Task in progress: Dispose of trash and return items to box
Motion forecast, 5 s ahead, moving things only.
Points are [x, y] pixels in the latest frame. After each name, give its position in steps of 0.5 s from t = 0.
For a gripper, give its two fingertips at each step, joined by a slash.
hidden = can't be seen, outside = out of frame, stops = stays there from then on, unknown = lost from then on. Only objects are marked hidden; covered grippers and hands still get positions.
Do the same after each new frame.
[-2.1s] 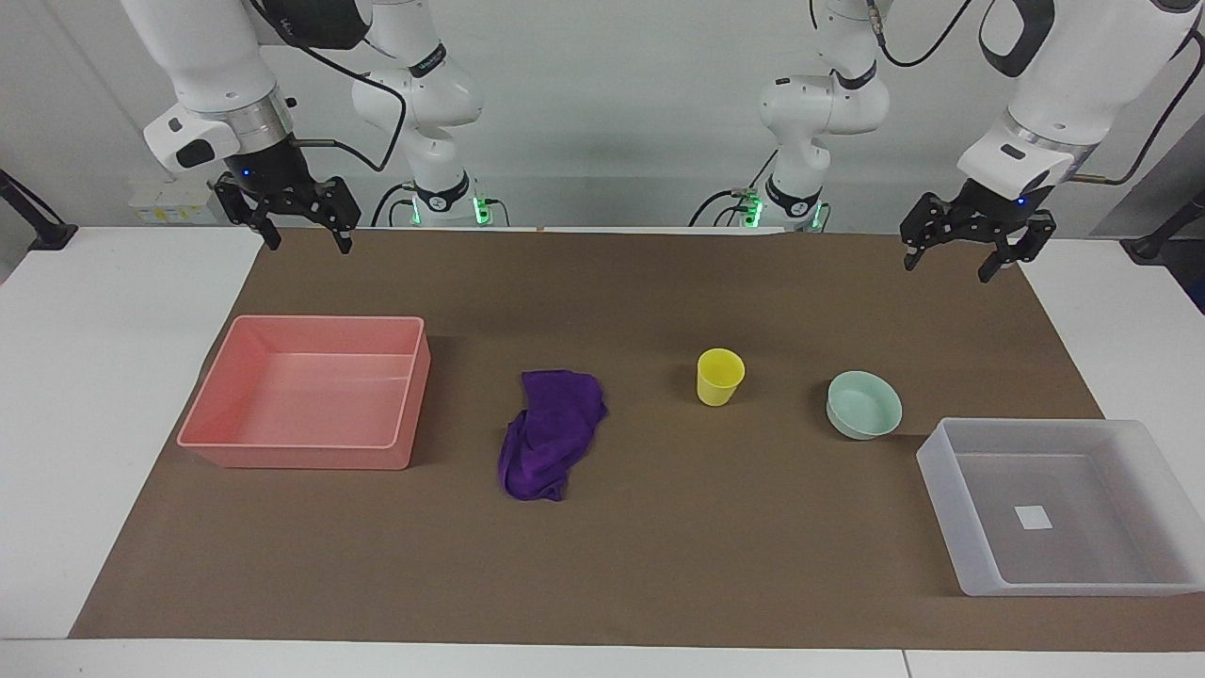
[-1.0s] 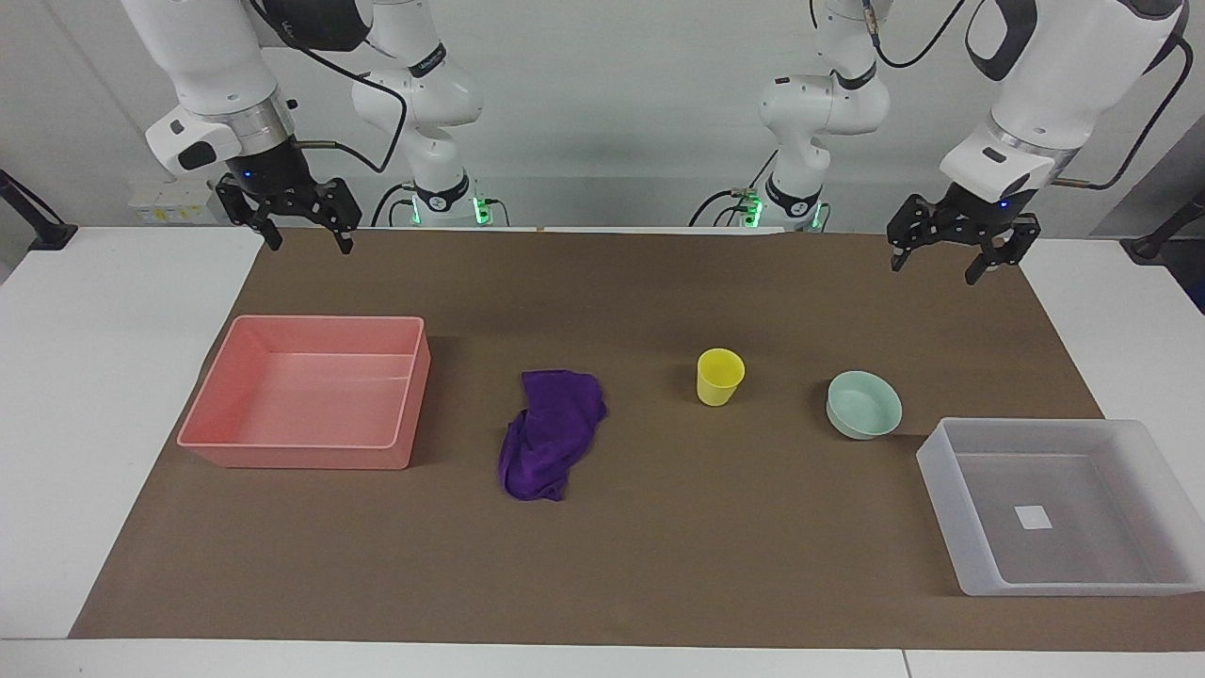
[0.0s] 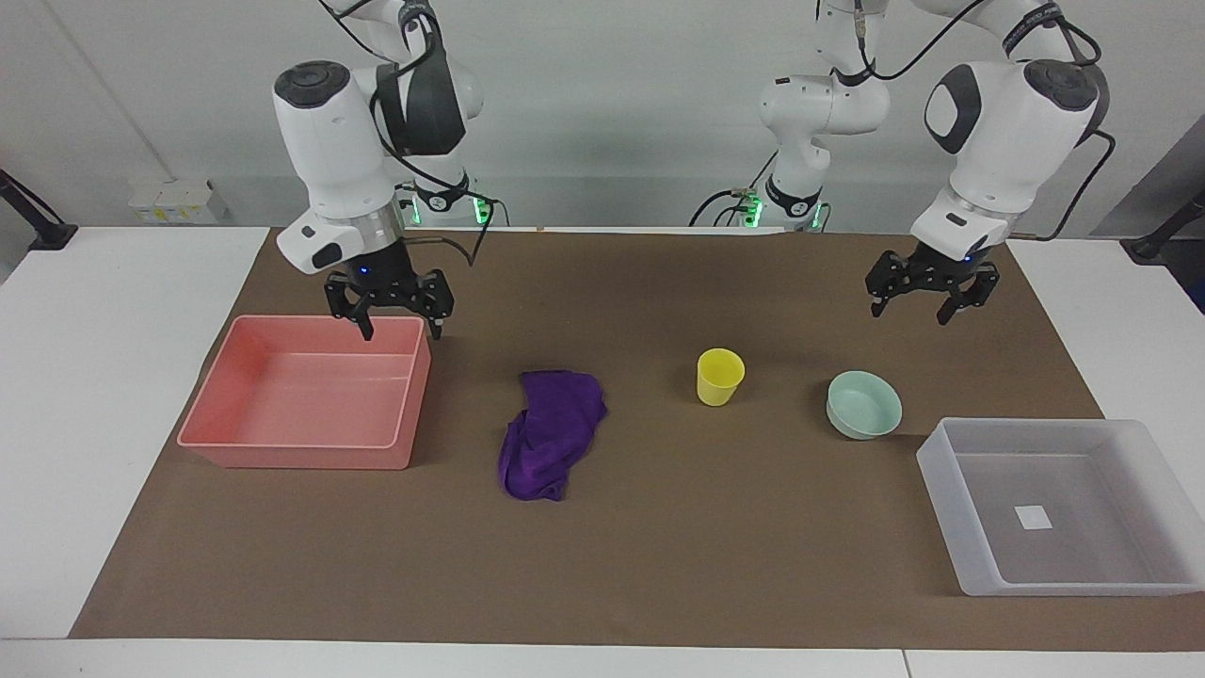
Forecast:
purple cloth: [550, 431] [550, 431] [550, 431] [550, 431] [550, 433] [547, 431] [530, 416] [496, 382] [464, 345] [414, 336] [352, 351]
pale green bowl: [864, 405] [864, 405] [864, 405] [864, 405] [884, 396] [938, 416] [1020, 472] [1077, 511] [1055, 515] [1049, 519] [1047, 522]
robot's left gripper: [873, 333]/[931, 338] [873, 384]/[927, 385] [873, 410]/[922, 408] [886, 415]/[900, 414] [911, 403]/[913, 403] [961, 415]/[963, 415] [1069, 481]/[1070, 481] [1103, 509]/[1105, 508] [1081, 512]/[1083, 512] [1069, 511]/[1091, 503] [1029, 471]/[1089, 465]
robot's right gripper: [401, 360]/[462, 359] [466, 418]/[523, 414] [514, 444]/[568, 438] [521, 448]/[574, 442] [544, 449]/[557, 447] [539, 437]/[541, 437] [521, 396]/[522, 396] [495, 342]/[497, 342] [453, 301]/[454, 301] [346, 295]/[348, 295] [281, 321]/[283, 320]

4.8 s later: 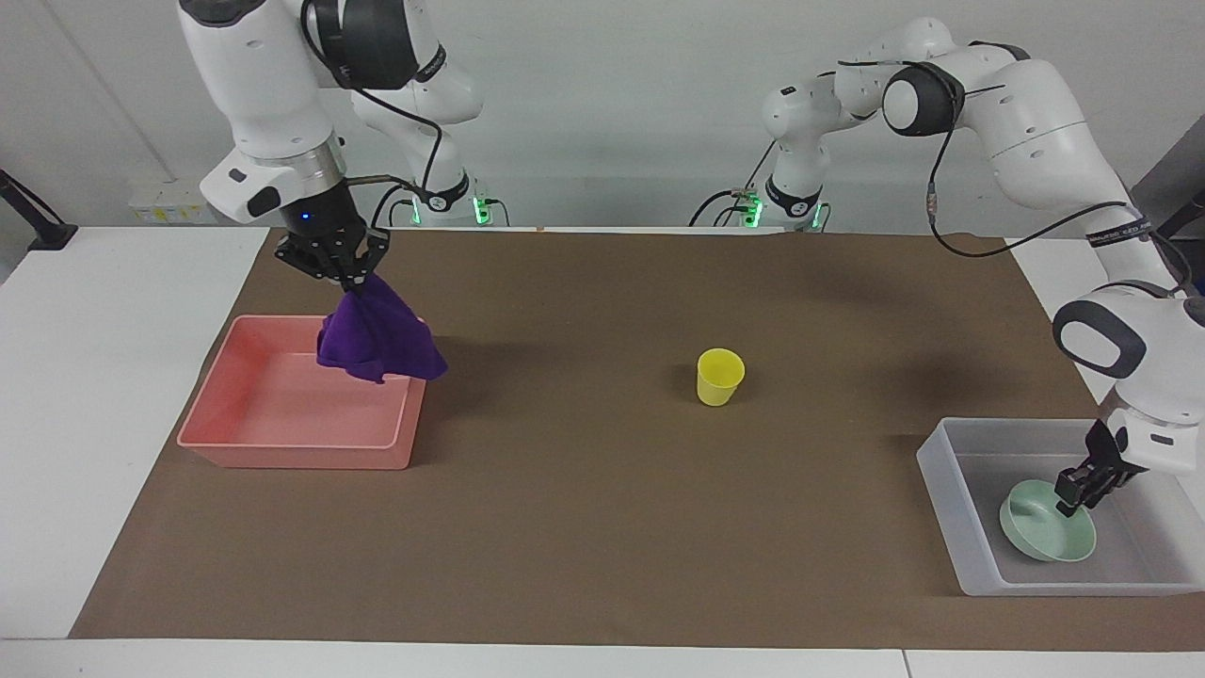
purple cloth: [378, 335] [323, 368] [333, 385] [338, 395] stops
yellow cup: [719, 377] [719, 377] [719, 377] [719, 377] [721, 378] [737, 378] [926, 406] [1033, 441] [1054, 479] [1058, 502] [1058, 504]
robot's left gripper: [1067, 496]/[1116, 485] [918, 441]/[982, 446] [749, 397]/[803, 415] [719, 377]/[764, 395] [738, 390]/[741, 391] [823, 393]/[825, 394] [991, 408]/[993, 408] [1076, 449]/[1078, 449] [1080, 491]/[1082, 491] [1075, 496]/[1091, 492] [1065, 492]/[1122, 483]
robot's right gripper: [297, 305]/[299, 305] [290, 336]/[292, 336] [318, 371]/[320, 371] [324, 387]/[326, 387] [307, 390]/[338, 388] [329, 379]/[384, 380] [321, 330]/[379, 334] [297, 279]/[358, 284] [263, 240]/[328, 247] [250, 233]/[313, 241] [258, 233]/[321, 240]

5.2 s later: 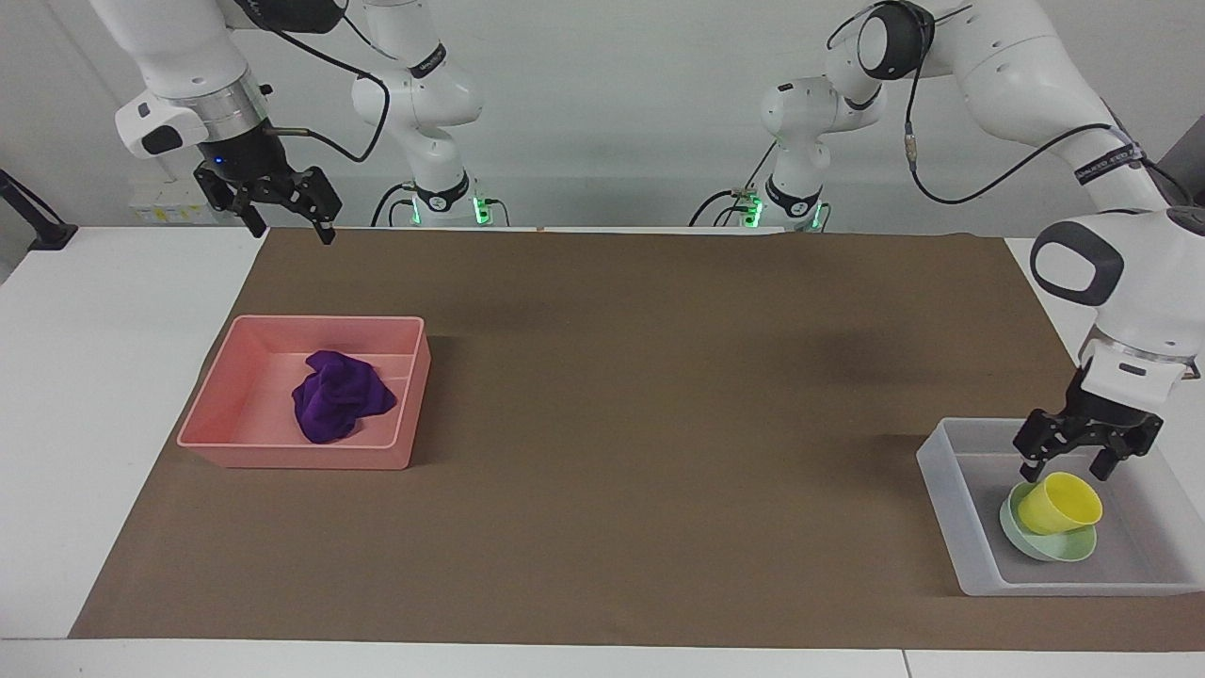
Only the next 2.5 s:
robot's left gripper: [1034, 477]/[1098, 474] [922, 407]/[991, 418] [926, 305]/[997, 316] [917, 266]/[989, 278] [918, 259]/[988, 268] [924, 260]/[994, 267]

